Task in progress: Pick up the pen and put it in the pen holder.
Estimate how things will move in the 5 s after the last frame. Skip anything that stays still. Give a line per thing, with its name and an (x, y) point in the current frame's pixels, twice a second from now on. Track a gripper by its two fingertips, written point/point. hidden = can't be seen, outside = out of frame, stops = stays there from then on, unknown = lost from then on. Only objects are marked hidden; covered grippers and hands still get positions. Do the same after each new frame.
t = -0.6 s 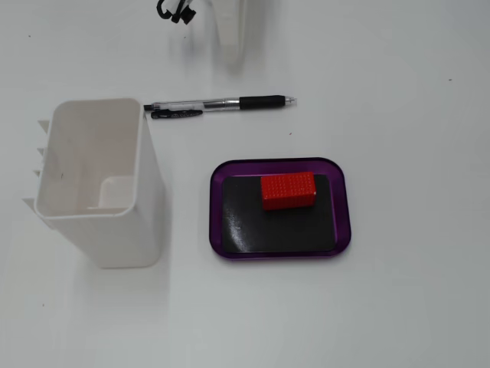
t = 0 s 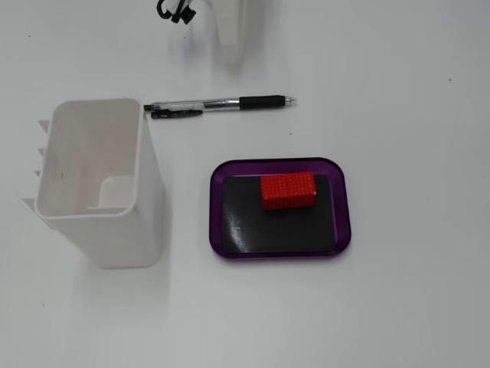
black and clear pen: (220, 104) (220, 104) (220, 104) (220, 104) (220, 104) (220, 104) (220, 104) (219, 103) (215, 95) (197, 75) (170, 72)
white plastic pen holder: (101, 182) (101, 182) (101, 182) (101, 182) (101, 182) (101, 182) (101, 182) (101, 182) (101, 182) (101, 185) (102, 196)
white robot gripper: (231, 61)/(233, 65) (231, 61)/(233, 65) (231, 61)/(233, 65) (231, 61)/(233, 65) (229, 58)/(231, 63) (228, 64)/(230, 57) (242, 116)/(241, 88) (245, 111)/(243, 94) (243, 100)/(242, 89) (224, 78)/(224, 67) (190, 72)/(192, 58)

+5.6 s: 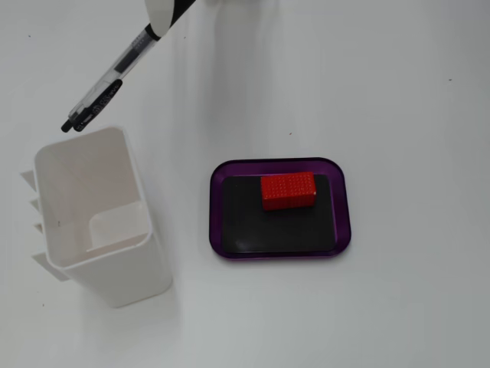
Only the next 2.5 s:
black and clear pen: (133, 53) (136, 35) (124, 127) (84, 177) (85, 173) (84, 171)
white plastic pen holder: (101, 215) (101, 215) (96, 216) (73, 225) stops
white robot gripper: (159, 36)/(163, 23) outside (157, 115)/(162, 96) (168, 156)/(170, 117) (158, 67)/(166, 36) (205, 67)/(210, 62)

